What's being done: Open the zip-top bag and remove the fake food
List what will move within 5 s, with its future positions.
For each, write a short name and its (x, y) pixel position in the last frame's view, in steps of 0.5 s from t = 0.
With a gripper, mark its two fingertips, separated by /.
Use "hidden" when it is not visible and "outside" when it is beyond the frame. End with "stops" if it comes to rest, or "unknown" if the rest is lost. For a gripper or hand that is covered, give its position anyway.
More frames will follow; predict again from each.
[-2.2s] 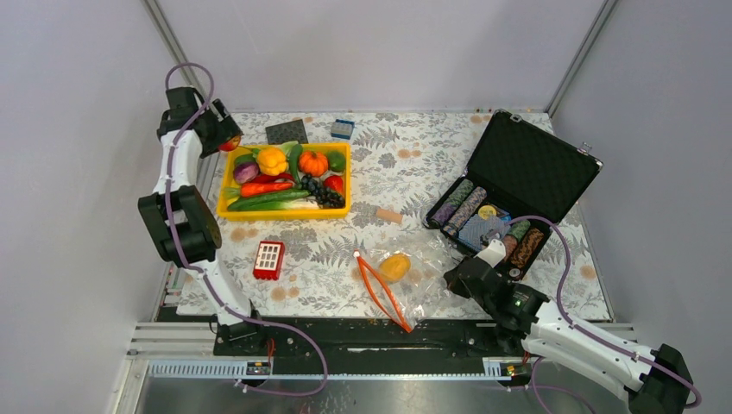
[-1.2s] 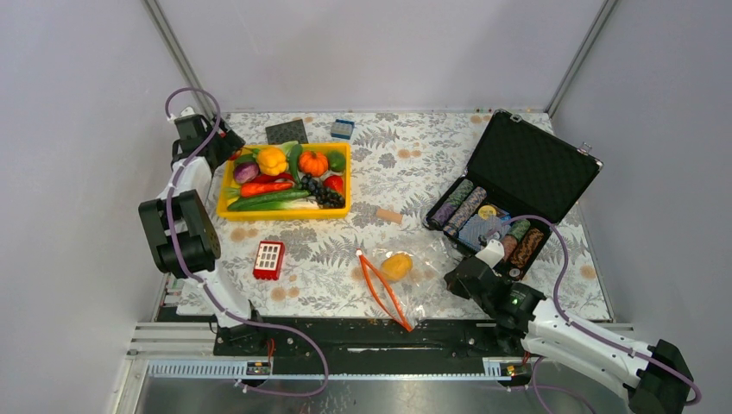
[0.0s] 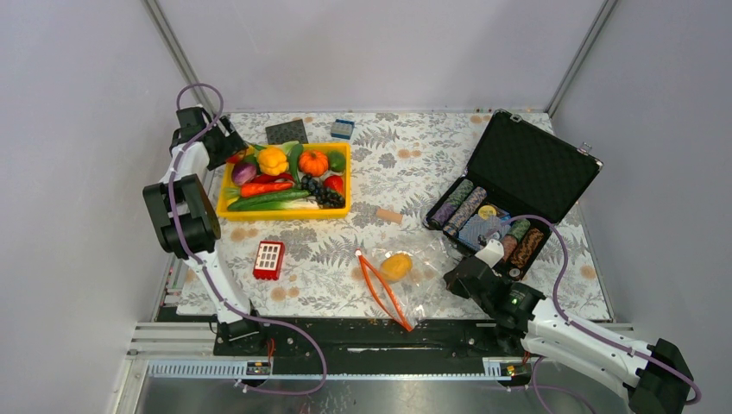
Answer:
small curved green cucumber: (294, 161) (297, 156) (310, 142) (324, 127) (329, 121) stops
robot's left gripper: (227, 161)/(247, 147) (235, 161)/(257, 150) (235, 163)/(256, 151) (235, 163)/(256, 151) (237, 176)/(260, 162) (237, 176)/(261, 162) (236, 175)/(261, 160) (232, 171)/(257, 155) (223, 167)/(250, 151) (212, 162)/(240, 143) (309, 238)/(327, 229)

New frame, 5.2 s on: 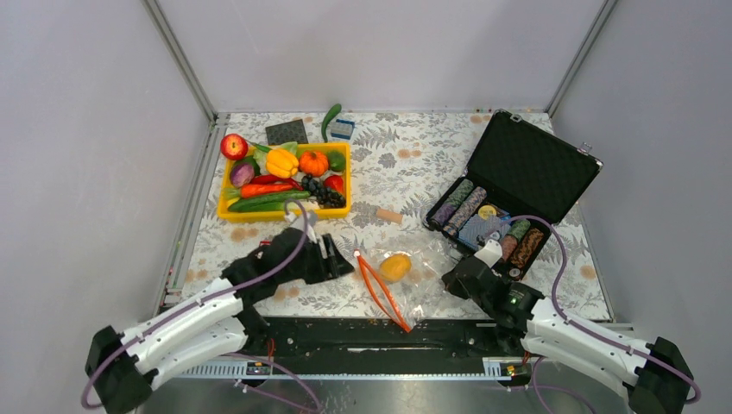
clear zip-top bag with orange zipper: (406, 278) (404, 279) (404, 279) (405, 279) (406, 280) (413, 285) (414, 285) (415, 287) (415, 291) stops
yellow-orange oval fake fruit: (395, 266) (391, 268) (391, 268) (392, 268) (393, 270) (396, 273) (397, 274) (397, 277) (398, 284) (398, 291) (394, 293)
robot's left gripper: (335, 271)/(353, 267) (364, 277)/(383, 286) (360, 282)/(378, 299) (365, 286)/(381, 306) (371, 277)/(389, 298) (371, 278)/(390, 299) (373, 279)/(393, 301) (377, 275)/(398, 298) (381, 274)/(402, 298) (386, 280)/(405, 302) (386, 284)/(403, 304)
robot's right gripper: (444, 277)/(444, 277) (441, 277)/(441, 277) (440, 278)/(440, 278) (440, 278)/(440, 278) (437, 274)/(446, 278) (438, 259)/(464, 264) (419, 248)/(429, 249) (404, 256)/(413, 256) (398, 266)/(405, 267) (394, 274)/(399, 274) (401, 271)/(407, 271)

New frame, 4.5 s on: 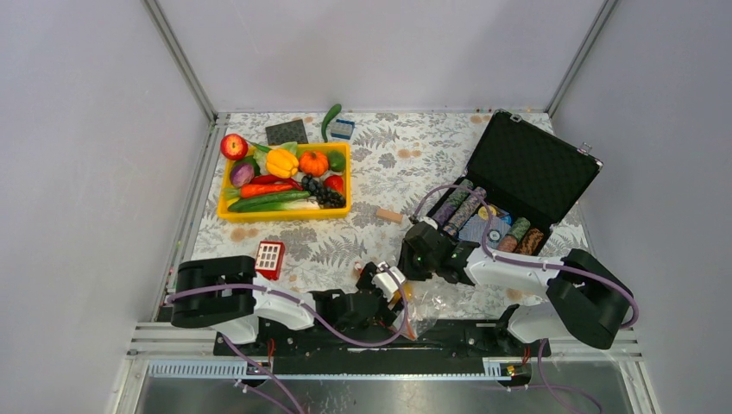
clear zip-top bag with orange zipper: (414, 294) (416, 294) (426, 300) stops
yellow-orange oval fake fruit: (398, 291) (395, 293) (378, 294) (367, 268) (369, 252) (335, 209) hidden hidden hidden (257, 175) (257, 175)
robot's left gripper: (385, 279)/(404, 301) (385, 283)/(403, 304) (364, 284)/(381, 306) (353, 259)/(373, 282) (365, 241)/(384, 268) (336, 210)/(361, 226) (246, 189)/(268, 175) (246, 186)/(256, 165) (254, 181)/(260, 159) stops
robot's right gripper: (394, 274)/(399, 274) (399, 272)/(404, 272) (421, 266)/(426, 266) (411, 232)/(437, 233) (390, 247)/(406, 247) (404, 237)/(424, 241) (423, 236)/(447, 242) (433, 238)/(457, 244) stops

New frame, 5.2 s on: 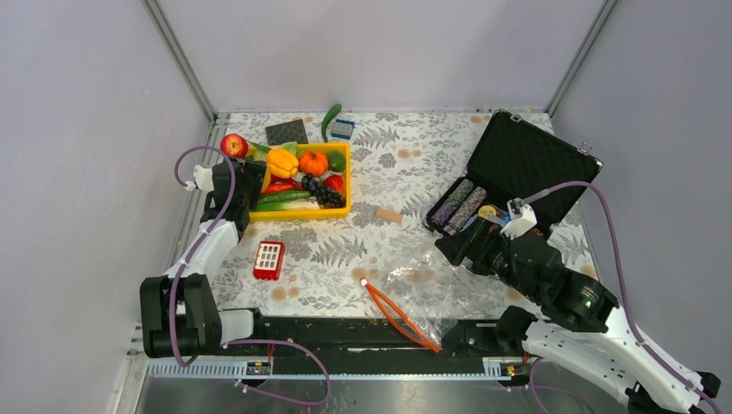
robot's left gripper: (256, 188)/(262, 163) (255, 188)/(262, 161) (254, 188)/(261, 160) (252, 187)/(260, 159) (240, 120)/(263, 101) (290, 99)/(317, 93) (308, 102)/(330, 98) (316, 111)/(334, 104) (312, 107)/(330, 99) (287, 71)/(309, 62) (271, 141)/(296, 134)
robot's right gripper: (436, 240)/(461, 247) (436, 241)/(461, 247) (436, 241)/(460, 248) (434, 241)/(459, 248) (428, 238)/(457, 242) (424, 241)/(454, 244) (419, 244)/(450, 247) (421, 246)/(453, 249) (423, 244)/(455, 247) (411, 208)/(445, 210) (350, 143)/(381, 144)

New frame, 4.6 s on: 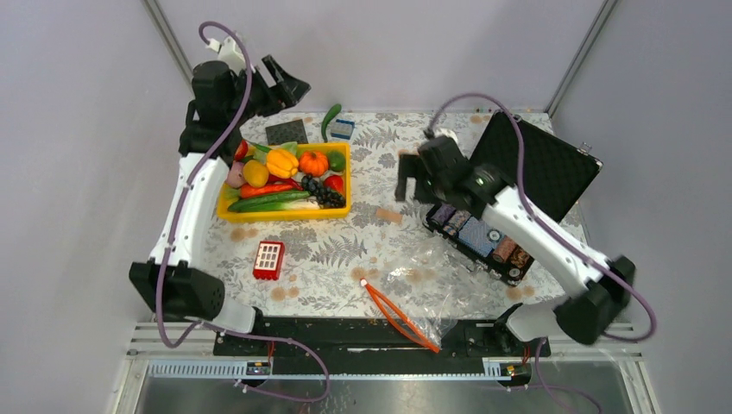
red toy block with white grid: (269, 260) (269, 260) (269, 260) (269, 260) (269, 260) (270, 260) (283, 263) (310, 270) (311, 272) (332, 280) (333, 286)
robot's left gripper: (284, 93)/(307, 84) (266, 152)/(292, 146) (259, 237)/(282, 222) (261, 261)/(288, 243) (247, 253)/(279, 237) (256, 249)/(286, 234) (277, 246)/(308, 233) (305, 252)/(337, 244) (290, 267)/(322, 256) (314, 277)/(347, 270) (314, 279)/(343, 272)
robot's right gripper: (398, 192)/(432, 193) (346, 144)/(376, 146) (382, 193)/(412, 193) (407, 237)/(434, 237) (404, 242)/(431, 241) (403, 244)/(429, 243) (402, 245)/(428, 244) (402, 245)/(428, 244) (402, 248)/(427, 247) stops

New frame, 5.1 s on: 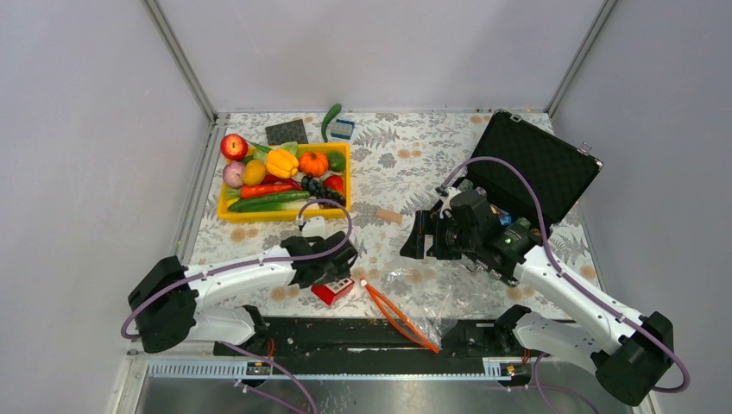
red toy block with white grid: (333, 287) (329, 296) (333, 298) (346, 303) (357, 295) (355, 295) (353, 295) (356, 286) (367, 274) (378, 273) (379, 276)
robot's left gripper: (314, 278)/(341, 271) (312, 274)/(337, 267) (312, 280)/(345, 277) (334, 297)/(367, 302) (326, 309)/(361, 312) (328, 312)/(358, 313) (330, 310)/(355, 311) (337, 295)/(363, 302) (339, 283)/(364, 296) (355, 276)/(379, 292) (354, 274)/(377, 290)
robot's right gripper: (401, 251)/(427, 251) (401, 251)/(425, 252) (399, 254)/(424, 255) (399, 255)/(423, 255) (398, 257)/(422, 257) (398, 257)/(422, 257) (398, 257)/(422, 258) (394, 254)/(416, 253) (383, 251)/(400, 252) (375, 265)/(393, 266) (375, 266)/(394, 268)

